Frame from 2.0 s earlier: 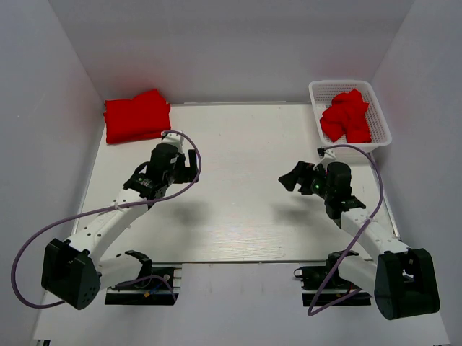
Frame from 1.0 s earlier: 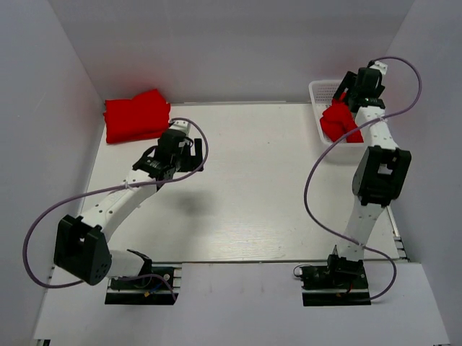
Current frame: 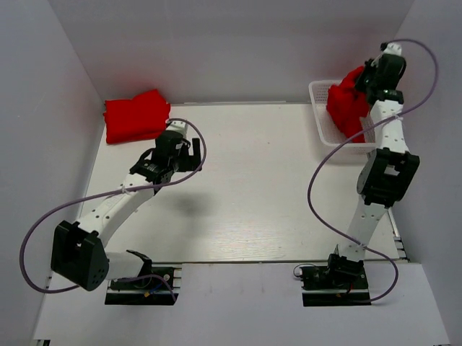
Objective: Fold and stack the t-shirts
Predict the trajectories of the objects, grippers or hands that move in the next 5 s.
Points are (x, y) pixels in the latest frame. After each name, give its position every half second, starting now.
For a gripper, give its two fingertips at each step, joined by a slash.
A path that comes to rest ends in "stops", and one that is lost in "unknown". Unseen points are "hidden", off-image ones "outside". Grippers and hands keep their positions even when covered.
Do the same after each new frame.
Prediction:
red t-shirt: (349, 105) (320, 87) (258, 103) (248, 132) (247, 159) (246, 167) (246, 167) (243, 168) (243, 165) (247, 145) (244, 113)
robot's left gripper: (176, 159)/(199, 160) (172, 167)/(195, 168) (164, 169)/(188, 168) (160, 175)/(184, 171) (172, 184)/(195, 182) (186, 182)/(206, 182) (206, 178)/(206, 178) (193, 183)/(193, 183) (193, 170)/(193, 170) (170, 113)/(170, 113) (110, 72)/(110, 72)
robot's right gripper: (356, 80)/(356, 80) (325, 45)/(326, 44) (268, 57)/(268, 56) (257, 140)/(270, 138) (277, 142)/(295, 139) (282, 147)/(301, 144) (283, 150)/(303, 148) (280, 150)/(298, 144) (287, 147)/(287, 147) (326, 90)/(326, 90) (381, 53)/(381, 53)

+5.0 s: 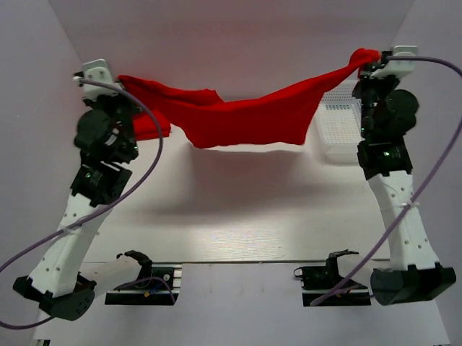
red t-shirt: (244, 112) (249, 120) (256, 185) (249, 175) (247, 172) (245, 172) (246, 172) (254, 172) (254, 172) (250, 171) (241, 159)
robot's left gripper: (118, 78)/(118, 78) (48, 49)/(48, 49) (151, 100)/(151, 100) (160, 152)/(182, 148) (185, 133)/(205, 132) (177, 147)/(197, 144) (184, 191)/(204, 186) (211, 182)/(231, 185) (204, 152)/(224, 152) (191, 141)/(211, 139) (181, 130)/(199, 128)
robot's right gripper: (369, 61)/(369, 61) outside (336, 69)/(336, 69) (279, 118)/(297, 113) (275, 137)/(293, 134) (273, 171)/(290, 174) (268, 140)/(285, 144) (262, 134)/(277, 134) (277, 161)/(296, 162) (281, 176)/(300, 179) (280, 157)/(298, 160)

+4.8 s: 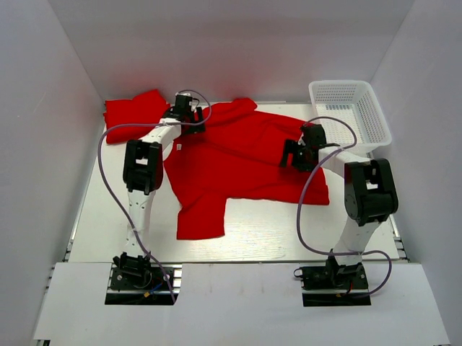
robot's left gripper: (181, 133)/(200, 131) (184, 127)/(202, 125) (178, 120)/(198, 118) (172, 201)/(192, 195) (175, 236)/(197, 230) (191, 229)/(200, 227) (197, 225)/(197, 225) (198, 225)/(198, 225) (199, 226)/(199, 226) (195, 245)/(195, 245) (204, 232)/(204, 232)
robot's right gripper: (280, 166)/(299, 169) (280, 157)/(298, 159) (290, 152)/(310, 154) (299, 165)/(319, 172) (303, 165)/(323, 174) (303, 169)/(323, 177) (307, 173)/(327, 182) (315, 186)/(335, 197) (320, 183)/(327, 188) (325, 198)/(325, 198) (325, 205)/(325, 205)

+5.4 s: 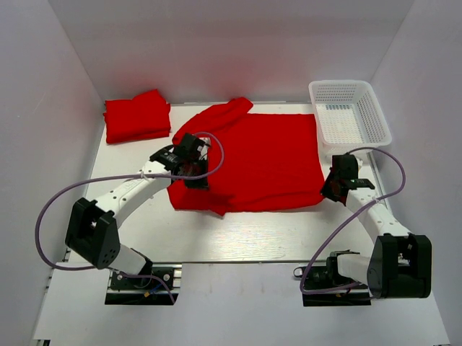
red t-shirt: (248, 160) (248, 154) (248, 149) (247, 147) (247, 145) (246, 145) (245, 144) (245, 144) (245, 144) (244, 152) (240, 172)
robot's left gripper: (207, 188)/(207, 188) (204, 157)/(204, 157) (205, 137)/(205, 137) (201, 125)/(201, 125) (201, 128)/(201, 128) (198, 122)/(198, 122) (195, 123)/(208, 123) (186, 142)/(205, 141) (184, 158)/(203, 155) (181, 164)/(200, 162) (170, 200)/(191, 194)
robot's right gripper: (326, 194)/(326, 194) (326, 182)/(326, 182) (328, 175)/(328, 175) (327, 169)/(327, 169) (325, 161)/(325, 161) (316, 155)/(333, 162) (305, 151)/(326, 156) (291, 165)/(312, 167) (288, 164)/(307, 167) (290, 159)/(309, 164) (293, 184)/(313, 191)

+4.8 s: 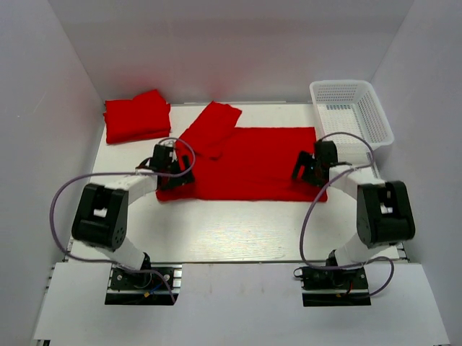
red t-shirt: (242, 160) (238, 186) stops
robot's left gripper: (174, 186)/(194, 181) (167, 210)/(188, 202) (183, 191)/(202, 185) (187, 180)/(205, 175) (193, 160)/(211, 155) (194, 124)/(213, 121) (187, 118)/(206, 117) (188, 123)/(203, 122) (196, 124)/(196, 124) (194, 126)/(194, 126) (193, 128)/(193, 128)
robot's right gripper: (293, 176)/(312, 183) (290, 194)/(309, 199) (288, 181)/(307, 185) (289, 178)/(308, 182) (289, 179)/(308, 184) (290, 158)/(310, 162) (288, 135)/(308, 137) (290, 135)/(310, 137) (290, 136)/(310, 139) (289, 138)/(309, 143) (289, 142)/(308, 148)

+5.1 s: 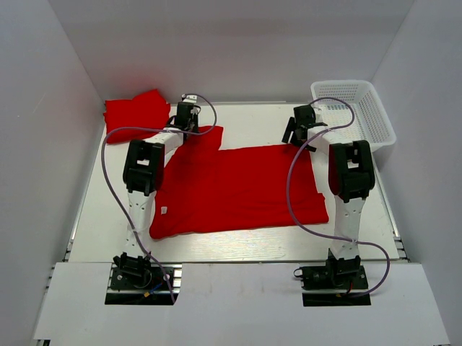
red t-shirt: (238, 186) (237, 186) (236, 186) (235, 187) (236, 192) (238, 196) (239, 199) (238, 202) stops
robot's left gripper: (193, 129)/(193, 129) (193, 131)/(193, 131) (194, 127)/(194, 127) (194, 132)/(194, 132) (191, 168)/(191, 168) (184, 186)/(184, 186) (175, 206)/(175, 206) (174, 213)/(174, 213) (162, 226)/(181, 216) (164, 200)/(184, 190) (179, 192)/(198, 184)
robot's right gripper: (289, 142)/(308, 148) (303, 145)/(303, 145) (302, 148)/(302, 148) (299, 148)/(299, 148) (303, 152)/(303, 152) (305, 153)/(305, 153) (311, 154)/(311, 154) (313, 165)/(313, 165) (310, 171)/(332, 178) (286, 164)/(307, 166) (278, 176)/(298, 178)

